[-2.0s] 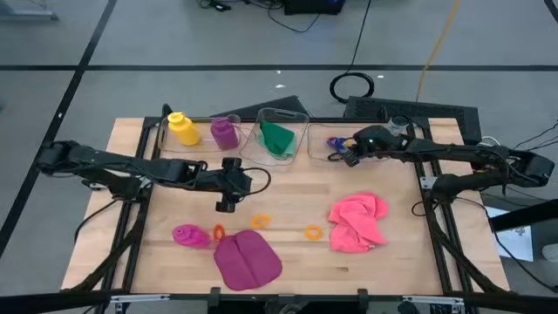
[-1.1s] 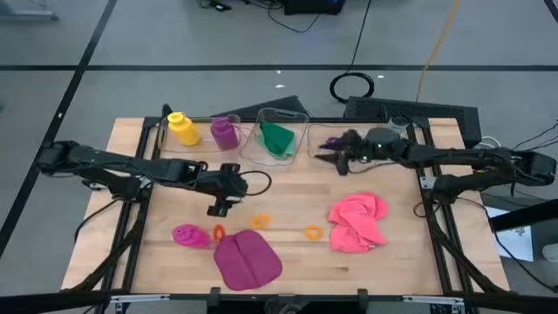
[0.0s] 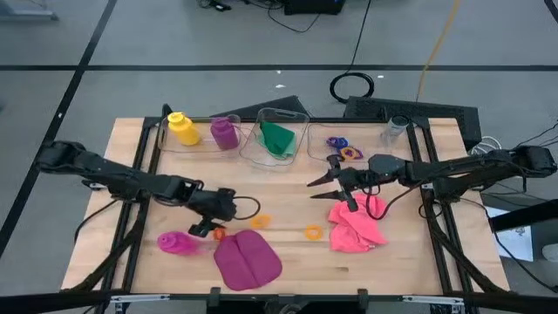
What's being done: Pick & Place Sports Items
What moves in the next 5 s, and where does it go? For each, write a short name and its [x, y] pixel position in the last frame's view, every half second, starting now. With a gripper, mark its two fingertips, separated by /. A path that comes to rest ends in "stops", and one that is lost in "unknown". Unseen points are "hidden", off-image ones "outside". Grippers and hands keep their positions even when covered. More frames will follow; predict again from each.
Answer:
left gripper: [226, 228]/[228, 212] [234, 219]/[235, 203] [201, 237]/[201, 219] [185, 249]/[187, 228] [177, 253]/[180, 232] [174, 251]/[177, 232] [171, 249]/[174, 233] [167, 246]/[171, 235] [169, 246]/[172, 235] [170, 246]/[173, 235] [178, 241]/[181, 230]

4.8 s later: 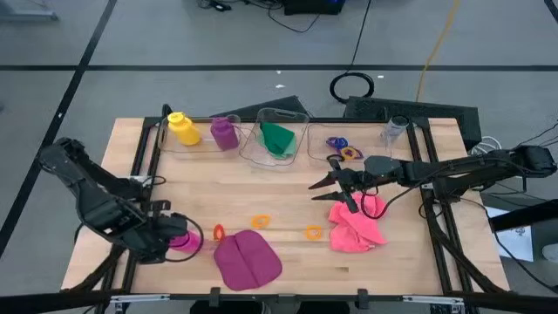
pink bottle: [182, 241] [195, 235] [206, 208] [204, 173] [201, 143] [195, 134] [192, 135] [192, 138] [201, 141] [207, 142] [207, 141]
left gripper: [173, 244]/[177, 233] [184, 237]/[187, 225] [188, 207]/[192, 195] [187, 174]/[190, 162] [186, 145]/[189, 134] [183, 134]/[189, 124] [181, 133]/[190, 124] [184, 135]/[193, 128] [192, 138]/[201, 131] [198, 139]/[207, 131] [198, 139]/[208, 131]

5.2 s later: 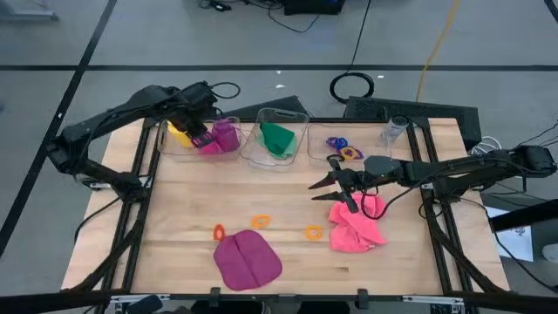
red-orange hair tie: [219, 232] [219, 232] [219, 232] [219, 232] [219, 232] [219, 232] [219, 231] [219, 228] [220, 225] [224, 208] [244, 205]
left gripper: [198, 139]/[208, 131] [195, 142]/[211, 129] [187, 142]/[207, 125] [183, 148]/[197, 128] [192, 173]/[200, 151] [209, 212]/[211, 192] [222, 242]/[220, 224] [220, 236]/[219, 224] [219, 229]/[218, 223] [222, 211]/[221, 208] [241, 204]/[240, 203]
right gripper: [308, 188]/[310, 199] [308, 188]/[310, 199] [308, 188]/[310, 199] [308, 188]/[310, 199] [308, 188]/[310, 199] [308, 188]/[310, 199] [308, 188]/[311, 199] [311, 188]/[314, 198] [314, 187]/[317, 197] [316, 187]/[318, 197] [294, 196]/[295, 207]

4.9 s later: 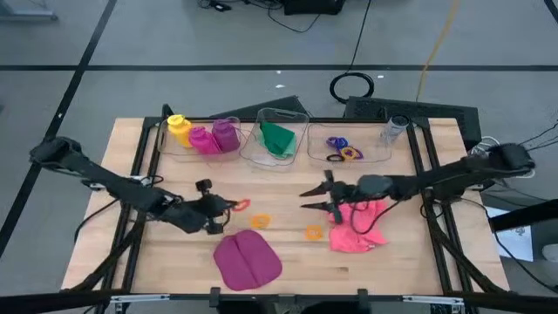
red-orange hair tie: [241, 205] [256, 207] [262, 207] [263, 207] [266, 205] [274, 197] [298, 176] [336, 152] [358, 144] stops
left gripper: [238, 204]/[237, 202] [253, 205]/[253, 204] [259, 205]/[259, 204] [261, 205]/[261, 203] [259, 207]/[259, 202] [250, 212]/[250, 201] [247, 218]/[247, 203] [252, 222]/[252, 208] stops
right gripper: [299, 195]/[300, 206] [275, 198]/[275, 211] [266, 202]/[265, 212] [266, 205]/[265, 211] [268, 204]/[268, 208] [274, 197]/[274, 200] [298, 176]/[297, 179] [335, 152]/[334, 155] [355, 144]/[354, 149] [352, 146]/[351, 153] [338, 152]/[336, 161]

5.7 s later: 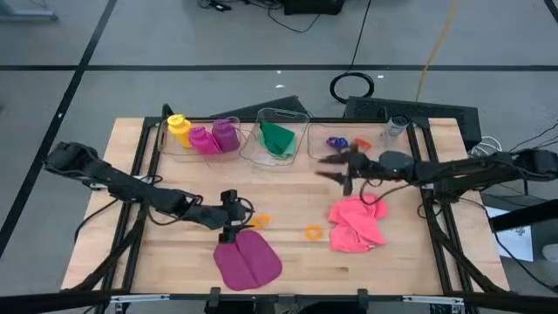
yellow-orange hair tie: [261, 222] [260, 222] [258, 222] [256, 222] [254, 220] [254, 211] [259, 197] [260, 196] [261, 196] [263, 195] [266, 194]
left gripper: [255, 226]/[255, 211] [258, 224]/[259, 211] [256, 225]/[257, 215] [253, 223]/[254, 219] [253, 219]/[254, 216] [261, 204]/[261, 202] [262, 194]/[261, 192] [261, 192]/[260, 190] [263, 192]/[262, 190] [265, 192]/[264, 190] [269, 194]/[268, 193]
right gripper: [317, 160]/[315, 173] [316, 178]/[316, 190] [316, 179]/[316, 190] [316, 179]/[316, 189] [314, 180]/[315, 190] [300, 186]/[301, 196] [269, 190]/[269, 199] [265, 188]/[264, 197] [264, 190]/[264, 199] stops

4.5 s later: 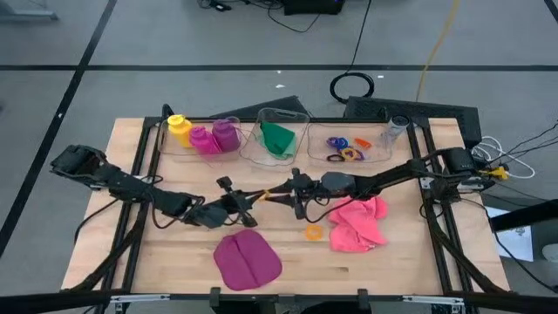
yellow-orange hair tie: [263, 195] [266, 195] [267, 197] [267, 197] [271, 177] [281, 181] [322, 158] [339, 153] [329, 153] stops
left gripper: [265, 192]/[264, 190] [268, 194]/[267, 193] [269, 199]/[269, 194] [265, 207]/[266, 192] [255, 224]/[254, 207] [248, 218]/[246, 201] [249, 230]/[252, 214] [250, 223]/[254, 208] [250, 223]/[253, 208] [250, 228]/[251, 213] [249, 234]/[250, 219]
right gripper: [265, 191]/[264, 199] [265, 194]/[264, 198] [265, 198]/[264, 201] [264, 197]/[264, 201] [266, 177]/[265, 180] [279, 181]/[278, 185] [321, 158]/[319, 161] [339, 151]/[337, 156] [334, 149]/[329, 159] [327, 162]/[325, 173] [320, 177]/[321, 189]

